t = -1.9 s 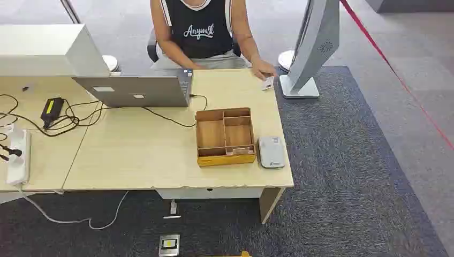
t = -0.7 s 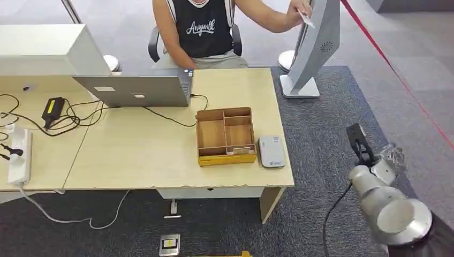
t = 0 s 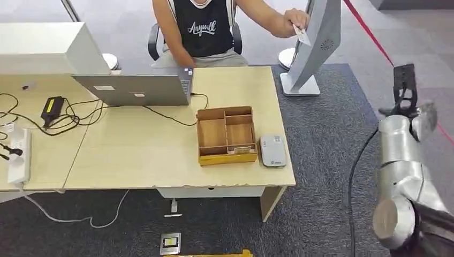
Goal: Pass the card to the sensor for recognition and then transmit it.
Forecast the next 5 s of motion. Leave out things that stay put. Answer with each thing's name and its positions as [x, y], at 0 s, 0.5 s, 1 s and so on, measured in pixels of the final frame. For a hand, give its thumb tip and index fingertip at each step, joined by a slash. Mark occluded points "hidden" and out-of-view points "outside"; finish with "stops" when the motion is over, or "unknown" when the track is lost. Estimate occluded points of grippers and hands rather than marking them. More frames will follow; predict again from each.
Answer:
white ID card: [302, 35] [293, 32] [263, 55] [255, 67] hidden hidden hidden [285, 93] [279, 115] [274, 138] [268, 144]
human hand: [294, 30]/[302, 28] [287, 29]/[296, 27] [255, 43]/[262, 45] [247, 62]/[253, 64] [250, 64]/[256, 68] [251, 69]/[257, 74] [251, 81]/[257, 84] [255, 92]/[261, 93] stops
five-fingered robot hand: [411, 114]/[426, 103] [326, 63]/[346, 24] [264, 62]/[281, 11] [255, 71]/[268, 25] [260, 69]/[268, 40] [264, 69]/[268, 51] [276, 78]/[281, 62] [291, 98]/[297, 86] [285, 119]/[291, 107] [279, 139]/[284, 128] [271, 146]/[276, 135]

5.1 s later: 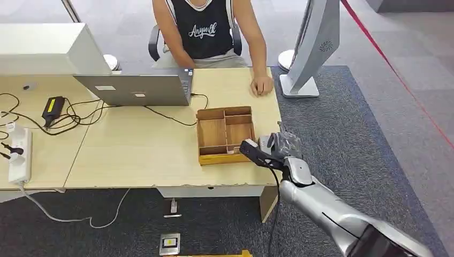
white ID card: [267, 144] [267, 144] [279, 137] [286, 119] [287, 84] hidden hidden hidden hidden hidden hidden
human hand: [254, 92]/[260, 94] [253, 94]/[259, 96] [252, 94]/[258, 96] [257, 84]/[264, 84] [270, 58]/[277, 55] [264, 56]/[275, 55] [238, 68]/[250, 67] [250, 73]/[259, 73] [256, 73]/[265, 74] [260, 72]/[270, 75] [260, 81]/[268, 82]
five-fingered robot hand: [270, 147]/[274, 136] [269, 147]/[273, 136] [282, 139]/[287, 127] [291, 123]/[297, 110] [294, 94]/[302, 80] [264, 72]/[270, 58] [246, 72]/[250, 56] [255, 76]/[258, 61] [258, 80]/[263, 55] [260, 85]/[267, 48] [253, 87]/[267, 46]

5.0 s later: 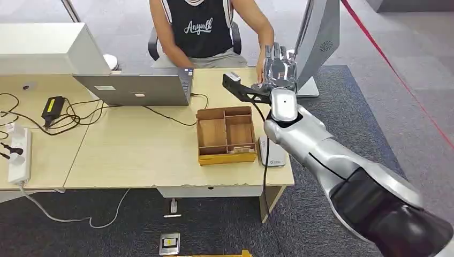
human hand: [260, 81]/[268, 82] [255, 82]/[263, 85] [250, 82]/[256, 87] stops
five-fingered robot hand: [253, 87]/[267, 46] [226, 101]/[229, 55] [215, 119]/[225, 73] [215, 141]/[220, 101] [226, 161]/[223, 120] [227, 160]/[224, 118] [229, 155]/[224, 115] [229, 152]/[221, 116] [232, 152]/[224, 119] [237, 153]/[229, 122] [242, 154]/[235, 126]

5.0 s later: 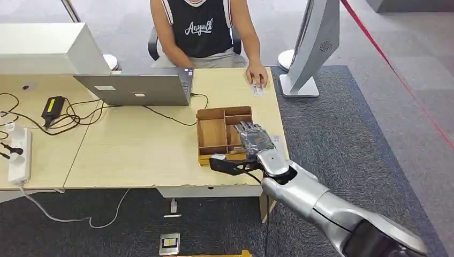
five-fingered robot hand: [242, 154]/[235, 126] [250, 152]/[245, 125] [256, 150]/[251, 123] [248, 153]/[242, 125] [240, 155]/[230, 130] [235, 155]/[225, 131] [234, 154]/[223, 131] [238, 153]/[228, 126] [240, 153]/[231, 124] [242, 152]/[234, 123] [244, 150]/[236, 121]

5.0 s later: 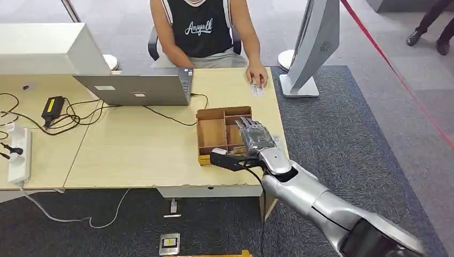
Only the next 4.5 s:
brown key card: [242, 150] [242, 150] [241, 148] [241, 148] [240, 134] [236, 119] [231, 105] [228, 81] [236, 74] hidden
human hand: [250, 83]/[258, 86] [250, 83]/[258, 86] [250, 83]/[258, 86] [250, 83]/[258, 86] [250, 82]/[257, 85] [245, 73]/[253, 76] [232, 54]/[240, 61] [227, 52]/[235, 58] [236, 63]/[244, 64] [240, 64]/[248, 66]
five-fingered robot hand: [244, 150]/[236, 121] [244, 150]/[238, 125] [243, 149]/[241, 138] [243, 149]/[241, 138] [242, 135]/[239, 122] [239, 120]/[236, 105] [233, 105]/[229, 90] [229, 81]/[225, 65] [238, 76]/[237, 58] [240, 79]/[240, 55]

